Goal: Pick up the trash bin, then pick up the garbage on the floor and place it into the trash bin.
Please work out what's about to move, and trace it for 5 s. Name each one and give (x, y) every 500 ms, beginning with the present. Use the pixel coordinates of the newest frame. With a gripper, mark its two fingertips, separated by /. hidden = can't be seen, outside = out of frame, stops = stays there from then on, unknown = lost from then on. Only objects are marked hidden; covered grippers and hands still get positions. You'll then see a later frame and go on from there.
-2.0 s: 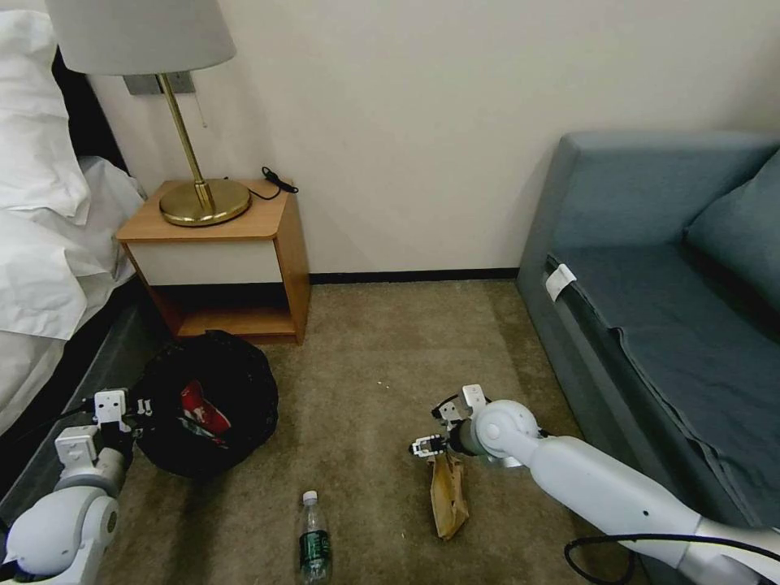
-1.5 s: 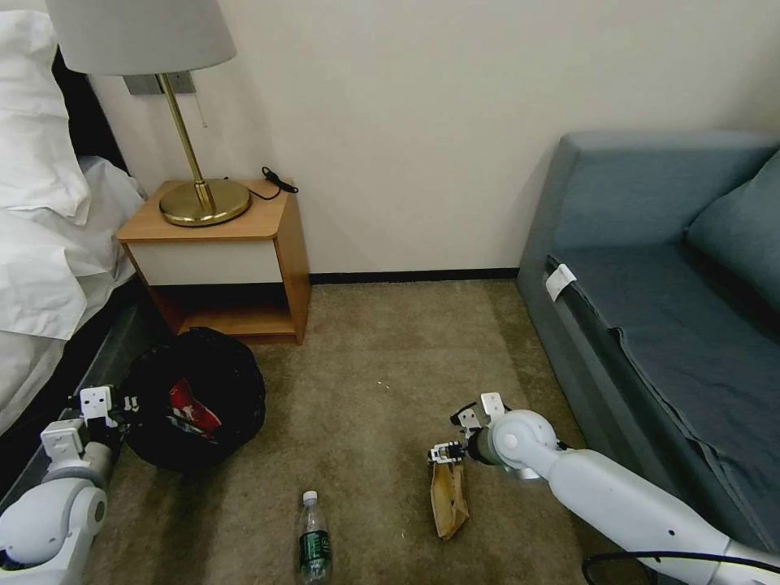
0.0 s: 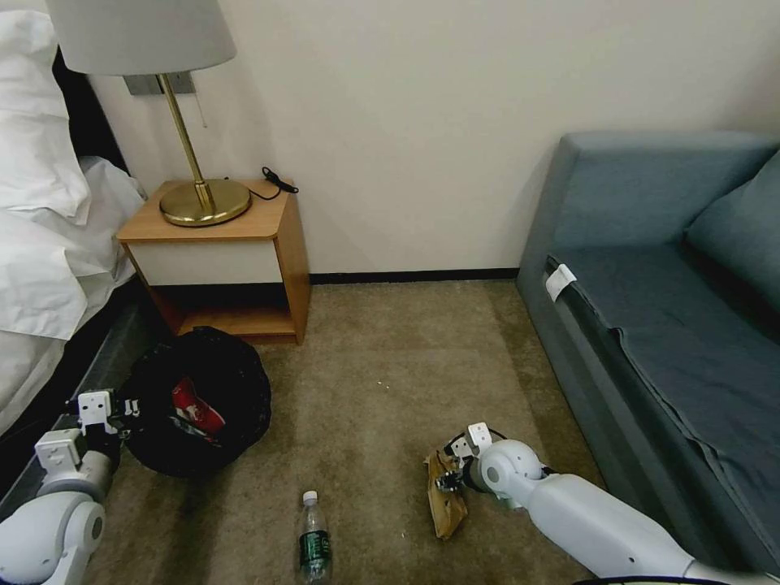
trash bin with black liner: (196, 401) (199, 402) (204, 401) (210, 402) (216, 400) (220, 398) (218, 397) (216, 395) (213, 392) (205, 387) (204, 382)
crumpled brown paper bag: (446, 494) (449, 481) (439, 433) (382, 380) (293, 371) (223, 367) (227, 384) (232, 401) (234, 413) (230, 409) (231, 404)
red snack wrapper: (196, 409) (200, 409) (204, 408) (208, 409) (214, 409) (219, 408) (215, 404) (212, 401) (208, 398) (201, 396) (201, 393)
robot's left gripper: (134, 388)/(135, 388) (135, 388)/(137, 388) (141, 384)/(142, 384) (148, 387)/(149, 386) (155, 386)/(156, 386) (161, 381)/(162, 381) (161, 381)/(162, 381) (159, 381)/(160, 381) (153, 378)/(154, 378) (142, 377)/(143, 377) (136, 383)/(137, 382)
robot's right gripper: (462, 477)/(438, 484) (455, 476)/(452, 477) (447, 427)/(447, 427) (399, 344)/(399, 344) (275, 322)/(275, 322) (224, 355)/(224, 355) (236, 374)/(217, 385) (250, 367)/(207, 393) (276, 353)/(231, 379) (354, 369)/(313, 392) (361, 445)/(320, 469)

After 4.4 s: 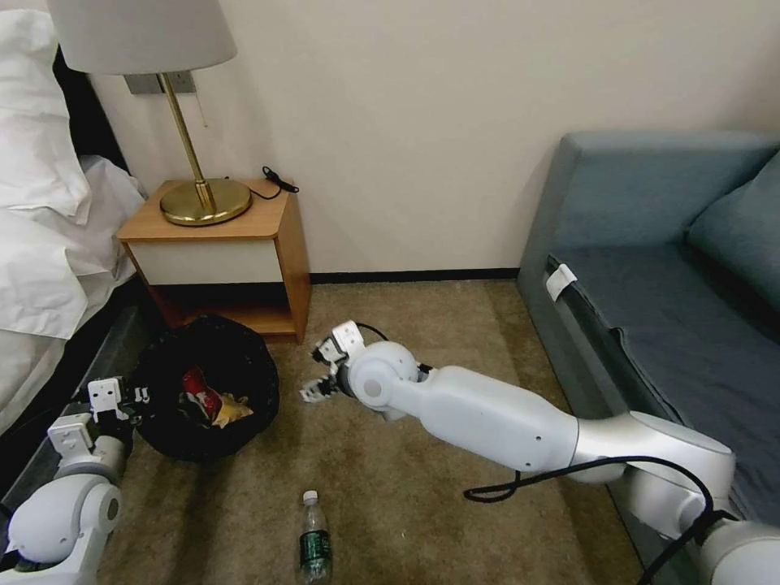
trash bin with black liner: (205, 388) (204, 383) (204, 378) (204, 373) (207, 368) (212, 365) (216, 365) stops
crumpled brown paper bag: (230, 409) (231, 405) (232, 401) (233, 396) (237, 391) (241, 388) (245, 388) stops
plastic bottle with green label: (314, 540) (314, 540) (314, 540) (314, 540) (314, 540) (314, 540) (315, 540) (318, 539) (320, 538) (338, 508) (360, 470)
red snack wrapper: (201, 396) (201, 393) (200, 390) (200, 388) (204, 381) (210, 378) (214, 379) stops
robot's left gripper: (143, 377)/(144, 377) (136, 381)/(138, 381) (135, 381)/(136, 380) (137, 370)/(138, 370) (140, 362)/(141, 362) (144, 360)/(145, 359) (152, 361)/(152, 361) stops
robot's right gripper: (336, 363)/(294, 386) (369, 428)/(328, 452) (343, 480)/(300, 509) (336, 500)/(293, 533) (324, 517)/(282, 553) (329, 519)/(289, 555) (337, 521)/(298, 556) (340, 522)/(302, 556) (331, 532)/(304, 555) (322, 540)/(313, 548) (338, 515)/(330, 522)

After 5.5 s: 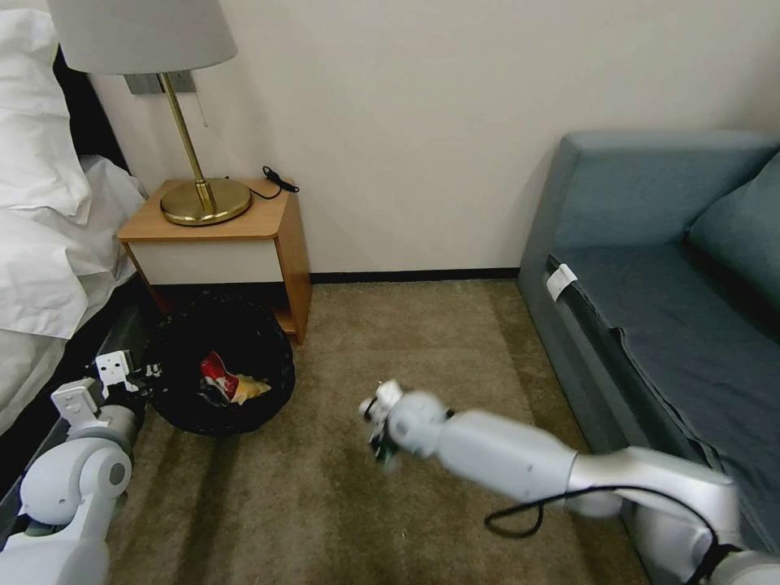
trash bin with black liner: (219, 363) (218, 357) (216, 351) (217, 352) (219, 353) (223, 355) (227, 371) (226, 389) stops
crumpled brown paper bag: (249, 388) (245, 381) (241, 374) (243, 376) (245, 378) (249, 378) (252, 389) (247, 400) (243, 388) (234, 386) (229, 386)
plastic bottle with green label: (381, 433) (328, 353) (274, 274) (249, 319) (223, 364) (215, 387) (218, 405) (214, 417) (216, 410) hidden hidden
red snack wrapper: (218, 378) (214, 371) (211, 364) (214, 366) (218, 368) (223, 371) (231, 389) (229, 408) hidden hidden hidden
robot's left gripper: (157, 358)/(158, 358) (151, 352)/(152, 352) (150, 345)/(151, 345) (154, 346)/(155, 345) (158, 347)/(159, 347) (159, 353)/(160, 353) (171, 383)/(172, 382) (171, 408)/(174, 405) (146, 413)/(171, 394) (119, 348)/(174, 337) (186, 318)/(235, 316)
robot's right gripper: (379, 450)/(372, 454) (383, 329)/(375, 331) (283, 279)/(274, 282) (225, 322)/(215, 326) (234, 336)/(207, 352) (259, 316)/(213, 339) (296, 297)/(251, 314) (304, 300)/(260, 317) (306, 298)/(262, 313) (368, 287)/(328, 288) (448, 305)/(412, 296)

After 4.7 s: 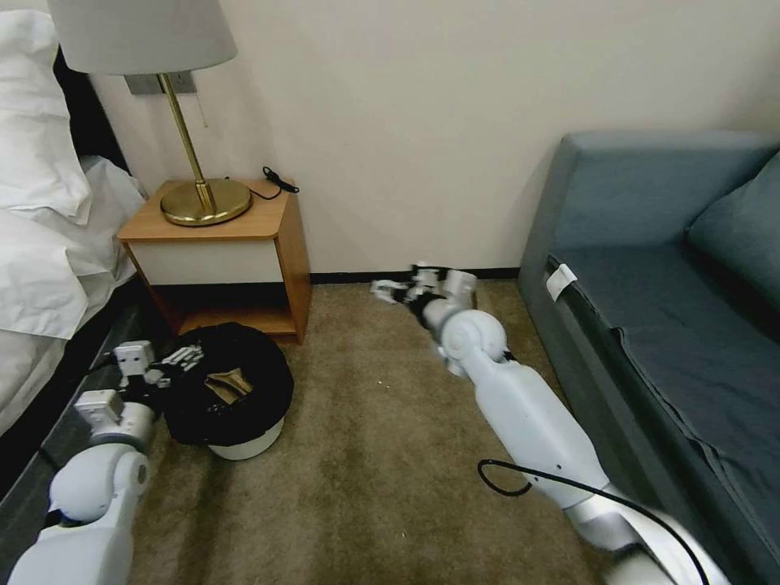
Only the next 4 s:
robot's left gripper: (147, 336)/(201, 331) (205, 321)/(251, 316) (225, 332)/(269, 326) (234, 328)/(278, 324) stops
robot's right gripper: (412, 285)/(375, 278) (454, 325)/(419, 317) (462, 332)/(427, 324) stops

